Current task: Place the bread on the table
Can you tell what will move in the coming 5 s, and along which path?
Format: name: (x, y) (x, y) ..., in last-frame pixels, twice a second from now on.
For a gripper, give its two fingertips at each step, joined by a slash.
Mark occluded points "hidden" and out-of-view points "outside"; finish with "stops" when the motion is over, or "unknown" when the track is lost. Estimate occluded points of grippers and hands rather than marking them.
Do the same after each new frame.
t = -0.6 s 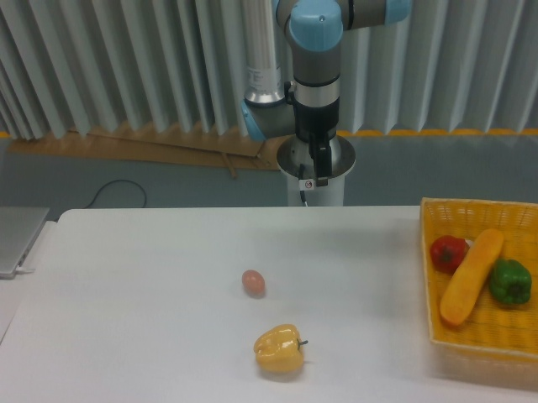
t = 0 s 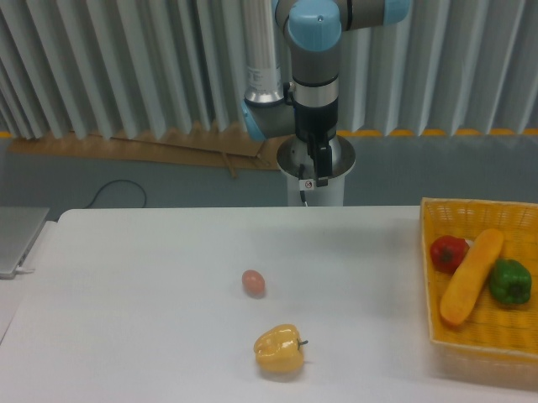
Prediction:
gripper: (321, 185)/(313, 156) (321, 185)/(313, 156) (321, 185)/(313, 156) (328, 192)/(317, 164) (368, 194)/(350, 168) (402, 205)/(383, 176) (424, 213)/(404, 184) (445, 245)/(420, 215) (499, 247)/(459, 223) (503, 277)/(460, 255) (492, 305)/(453, 280)

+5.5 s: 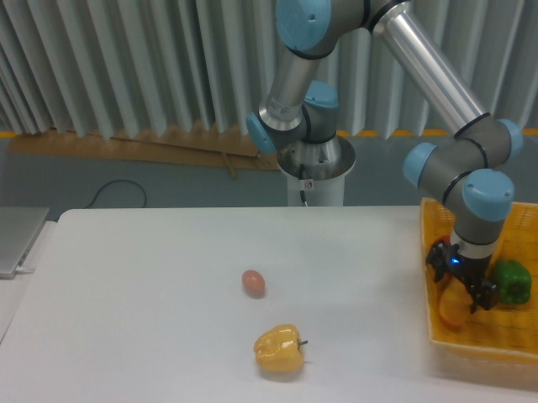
long orange bread loaf: (472, 277) (470, 275) (471, 269) (466, 262) (452, 248) (436, 235) (402, 228) (359, 223) (335, 245) (343, 266) (349, 280)
red bell pepper: (449, 254) (450, 249) (451, 248) (451, 247) (442, 246) stops
gripper: (476, 307)/(442, 279) (465, 302)/(443, 283) (465, 294)/(449, 281) (459, 287)/(443, 274) (442, 272)/(426, 259) (427, 260)/(411, 246) (400, 238)/(385, 226) (357, 238)/(341, 227) (330, 267)/(314, 256) (343, 286)/(327, 275) (347, 301)/(333, 288)

